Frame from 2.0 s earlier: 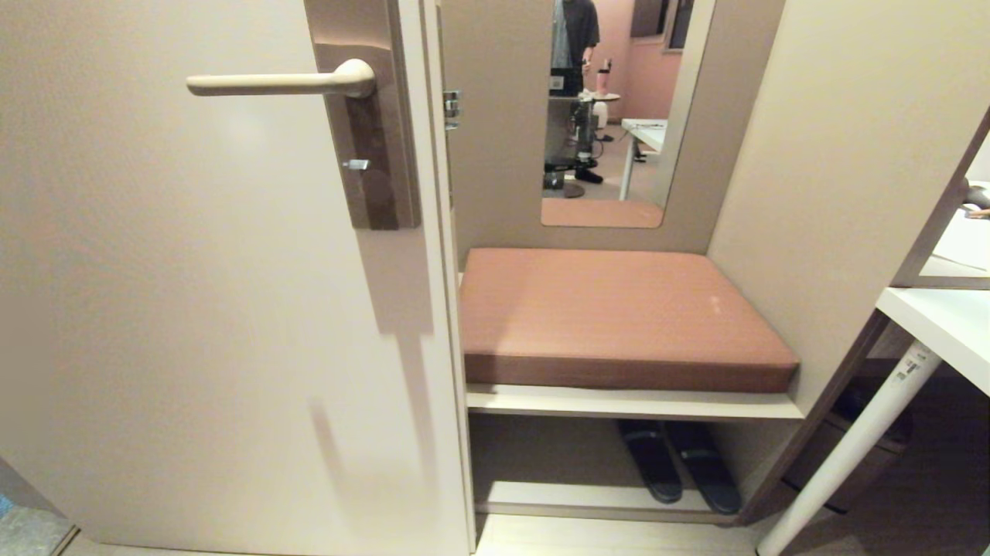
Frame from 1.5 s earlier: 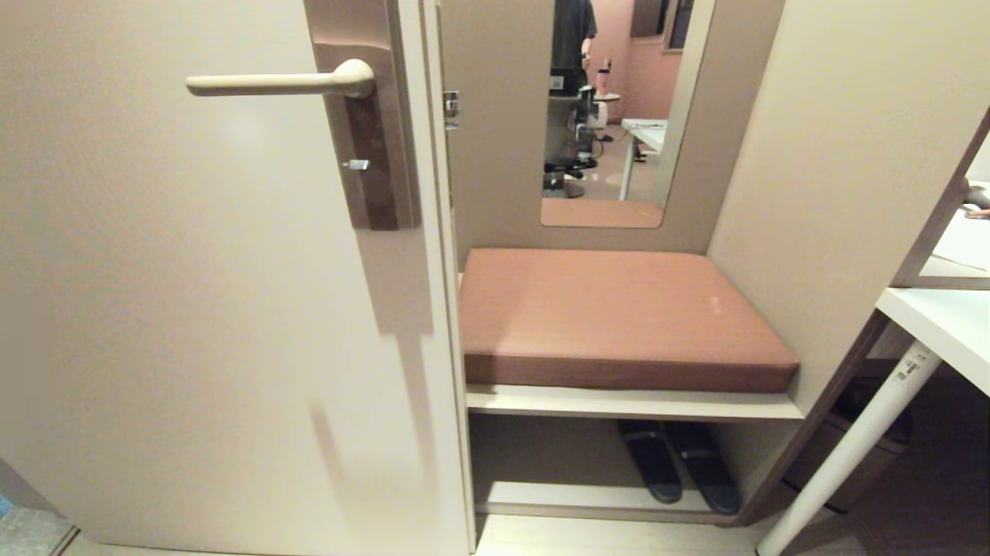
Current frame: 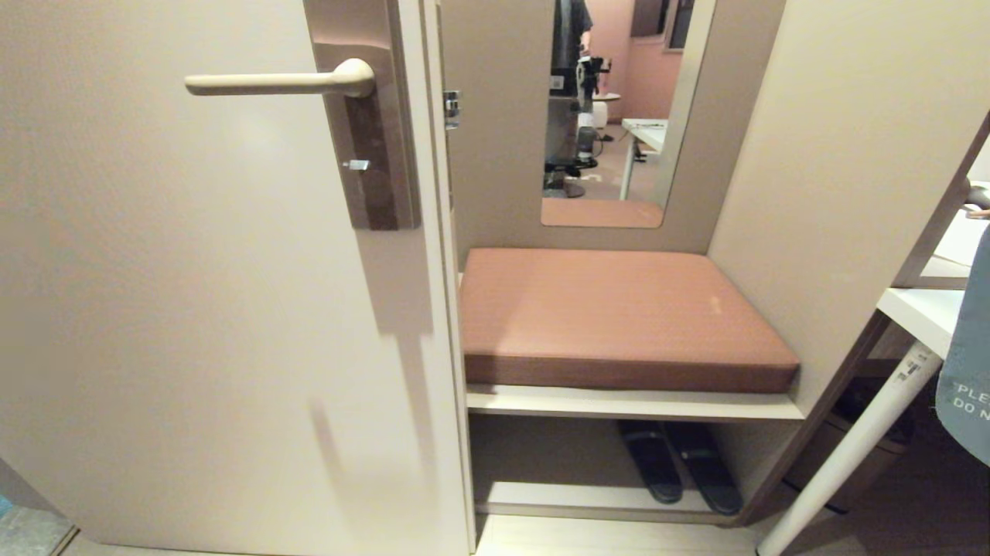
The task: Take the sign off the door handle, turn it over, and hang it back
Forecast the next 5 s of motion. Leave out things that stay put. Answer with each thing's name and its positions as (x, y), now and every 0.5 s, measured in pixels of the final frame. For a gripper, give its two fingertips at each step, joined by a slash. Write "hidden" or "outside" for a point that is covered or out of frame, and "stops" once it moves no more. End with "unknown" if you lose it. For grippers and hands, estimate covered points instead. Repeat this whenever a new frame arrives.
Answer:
blue and white door hanger sign: (988, 349) (988, 341) (983, 343) (961, 336) (918, 307) (855, 242) (799, 233) (750, 257) (713, 282) (663, 288) (617, 291)
robot's left gripper: outside outside outside (66, 431)/(67, 433) (249, 394)/(250, 397) (349, 362)/(350, 364) (406, 339)/(407, 341) (437, 342)/(464, 373) (443, 332)/(512, 424) (455, 332)/(546, 470) (474, 348)/(582, 519)
robot's right gripper: outside outside (966, 333)/(967, 330) (936, 334)/(936, 332) (885, 317)/(883, 314) (807, 255)/(805, 253) (722, 255)/(721, 253) (688, 270)/(687, 268) (661, 317)/(659, 314) (610, 316)/(609, 312) (558, 278)/(557, 275)

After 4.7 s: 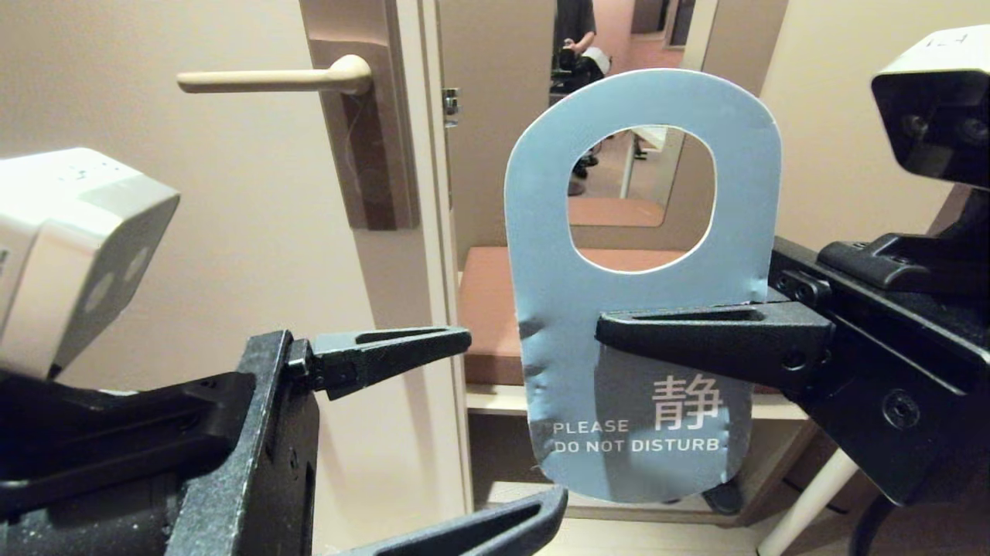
blue and white door hanger sign: (643, 287) (604, 293) (564, 298) (530, 305) (519, 315) (515, 322) (512, 331) (505, 339) (501, 343) (488, 365) (427, 351)
robot's left gripper: (465, 342)/(565, 500) (480, 342)/(594, 515) (511, 359)/outside (524, 352)/outside (535, 371)/outside (539, 379)/outside (579, 446)/(618, 512) (601, 486)/(605, 494) (599, 486)/(604, 494) (585, 497)/(589, 505) (522, 445)/(526, 451)
robot's right gripper: (591, 319)/(590, 315) (535, 293)/(534, 290) (487, 335)/(486, 331) (472, 355)/(471, 350) (459, 374)/(459, 368) (460, 375)/(459, 369) (459, 386)/(459, 379) (460, 386)/(460, 380) (462, 424)/(460, 349) (473, 506)/(464, 328) (555, 467)/(525, 308)

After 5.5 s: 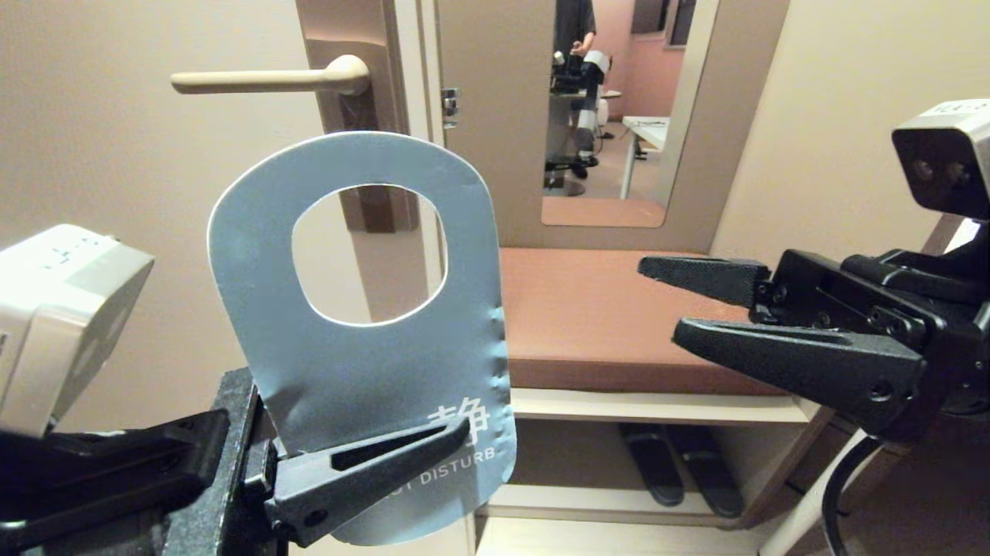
blue and white door hanger sign: (370, 340) (313, 323) (268, 309) (242, 303) (210, 326) (182, 339) (179, 334) (160, 304) (139, 259) (163, 232) (170, 226)
robot's left gripper: (461, 421)/(464, 425) (426, 410)/(428, 414) (384, 380)/(386, 384) (360, 372)/(362, 375) (339, 397)/(340, 400) (316, 409)/(318, 413) (285, 381)/(287, 384) (245, 345)/(247, 346) (208, 302)/(210, 302) (220, 271)/(223, 272) (224, 267)/(227, 267)
robot's right gripper: (673, 325)/(639, 258) (732, 318)/(722, 287) (781, 279)/(782, 279) (862, 359)/(863, 359) (925, 448)/(927, 447) outside outside stops

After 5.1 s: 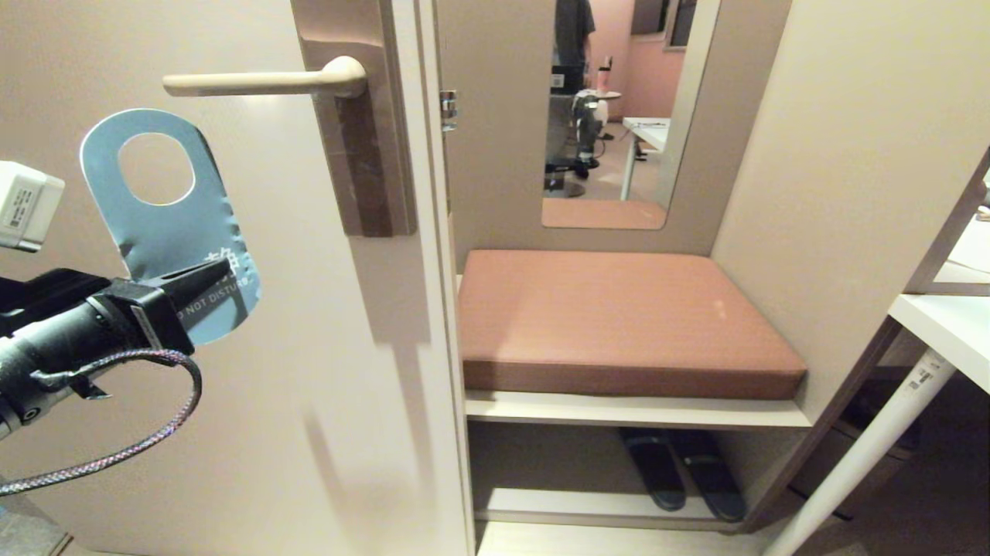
blue and white door hanger sign: (170, 226) (160, 207) (169, 170) (178, 161) (185, 157) (189, 149) (193, 142) (214, 147) (244, 151) (268, 153) (274, 162)
robot's left gripper: (220, 266)/(223, 267) (201, 246)/(204, 246) (211, 214)/(214, 214) (219, 202)/(222, 203) (224, 201)/(226, 201) (225, 188)/(227, 188) (235, 186)/(237, 186) (256, 194)/(259, 195) (283, 198)/(286, 199) (313, 202)/(315, 203) (323, 213)/(325, 214)

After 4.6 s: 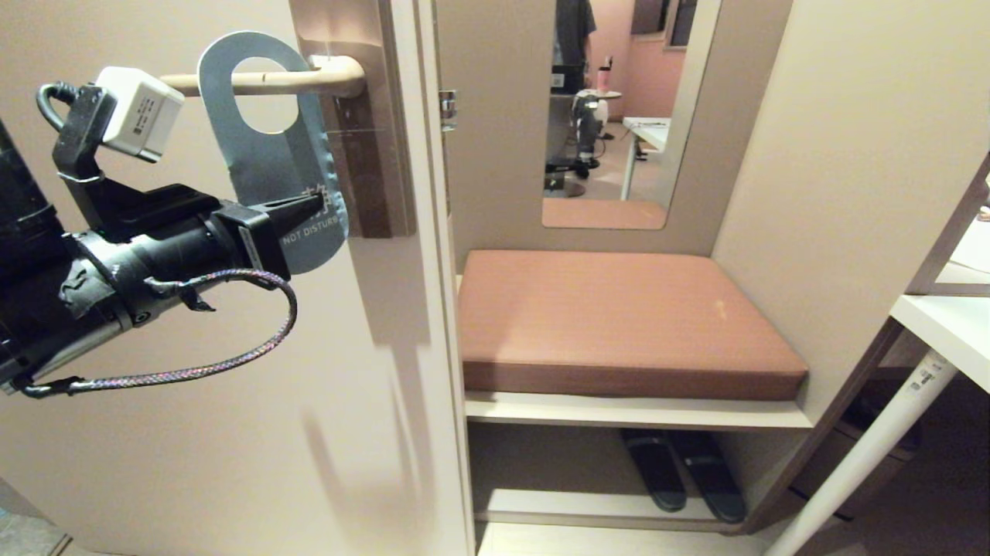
blue and white door hanger sign: (272, 153) (274, 163) (282, 161) (283, 158) (288, 157) (310, 163) stops
robot's left gripper: (316, 203)/(319, 203) (323, 214)/(326, 215) (330, 211)/(333, 212) (334, 206)/(337, 207) (334, 206)/(337, 207) (315, 198)/(362, 215) (299, 199)/(370, 225) (270, 220)/(352, 253) (240, 243)/(327, 284) (234, 242)/(323, 283) (249, 252)/(308, 280)

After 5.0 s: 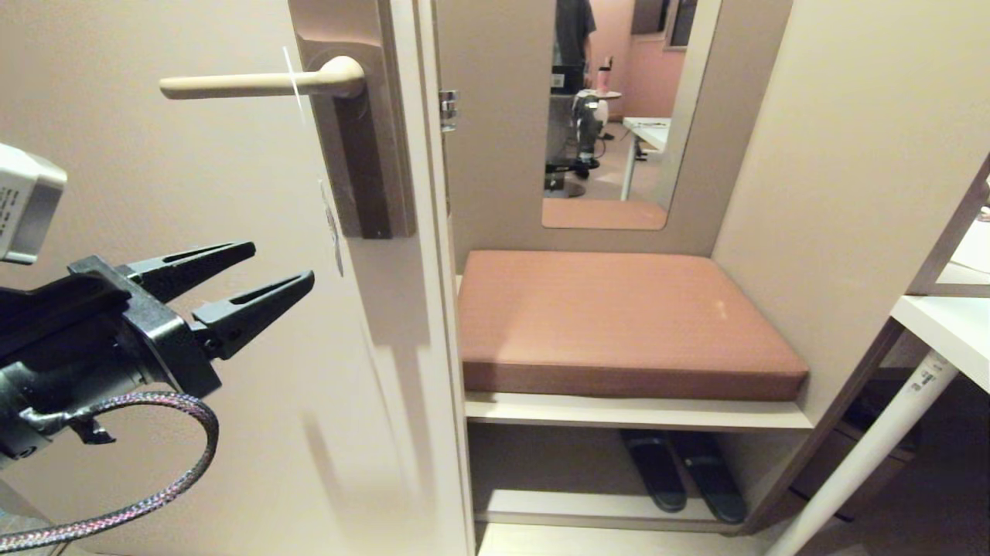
blue and white door hanger sign: (316, 162) (316, 162) (313, 162) (314, 162) (316, 162) (325, 160) (334, 154) (344, 148) stops
robot's left gripper: (249, 252)/(308, 280) (277, 264)/(279, 265) (284, 247)/(286, 247) (302, 226)/(304, 227) (318, 219)/(320, 219) (326, 200)/(328, 201) (347, 182)/(349, 183) (359, 154)/(361, 154) (366, 167)/(368, 168) (357, 202)/(359, 202) (297, 262)/(299, 263)

